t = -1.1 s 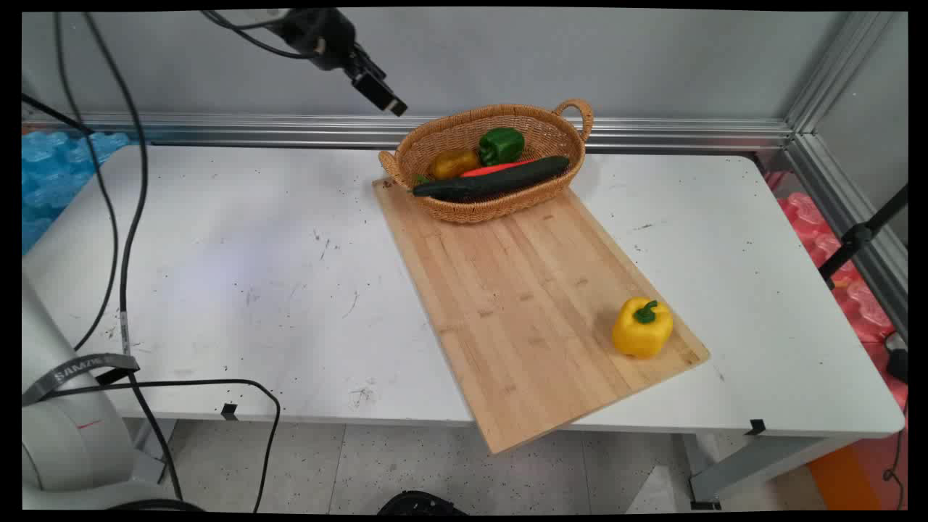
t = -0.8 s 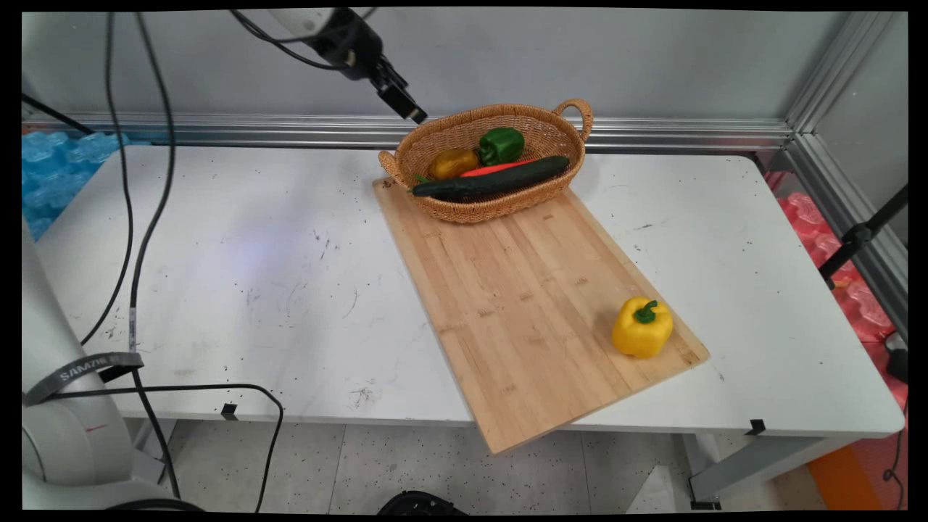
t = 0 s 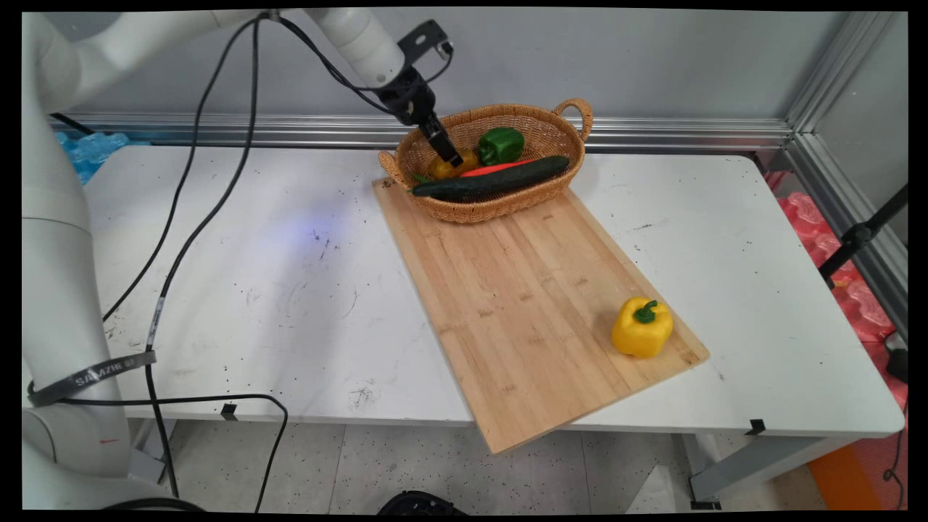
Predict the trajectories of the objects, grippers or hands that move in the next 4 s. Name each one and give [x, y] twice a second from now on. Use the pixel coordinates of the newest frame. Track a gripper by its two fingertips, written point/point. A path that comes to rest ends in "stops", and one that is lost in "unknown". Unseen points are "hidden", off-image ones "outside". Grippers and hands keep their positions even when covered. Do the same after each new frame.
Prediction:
yellow-brown potato: [454, 164] [454, 164] [453, 161] [452, 143] [464, 130] [494, 145] [522, 172] [544, 238] [550, 299]
black robot gripper: [458, 162]/[438, 130] [461, 178]/[445, 148] [460, 175]/[448, 151] [460, 156]/[448, 134] [472, 146]/[460, 121] [502, 163]/[490, 134] [528, 193]/[518, 161] [543, 261]/[539, 227] [546, 322]/[546, 287]

